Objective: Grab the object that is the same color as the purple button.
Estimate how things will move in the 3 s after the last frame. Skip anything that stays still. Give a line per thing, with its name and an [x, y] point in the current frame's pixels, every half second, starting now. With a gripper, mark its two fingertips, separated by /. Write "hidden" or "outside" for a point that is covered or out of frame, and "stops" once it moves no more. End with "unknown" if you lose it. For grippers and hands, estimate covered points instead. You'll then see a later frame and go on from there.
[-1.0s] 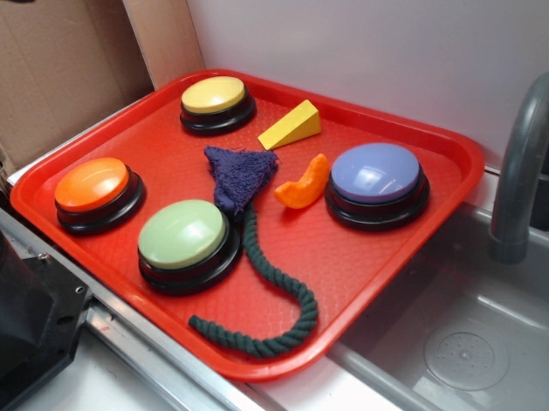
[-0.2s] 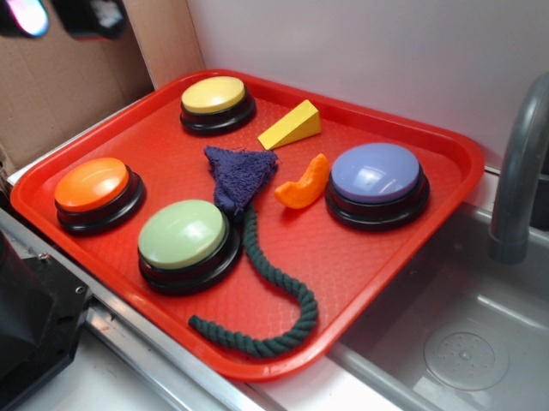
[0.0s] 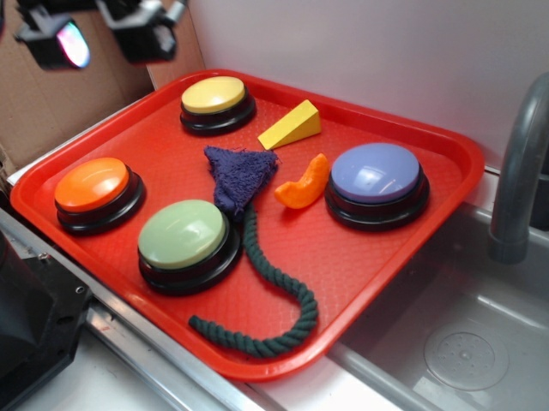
dark purple cloth: [239, 177] [239, 177] [239, 177] [237, 178] [237, 181] [231, 164] [220, 134]
robot's right gripper: [86, 69]/[154, 62] [175, 135]/[243, 122] [209, 177]/[273, 168] [211, 180]/[270, 163] [223, 182]/[257, 170] [232, 181]/[251, 174] [221, 118]/[239, 114]

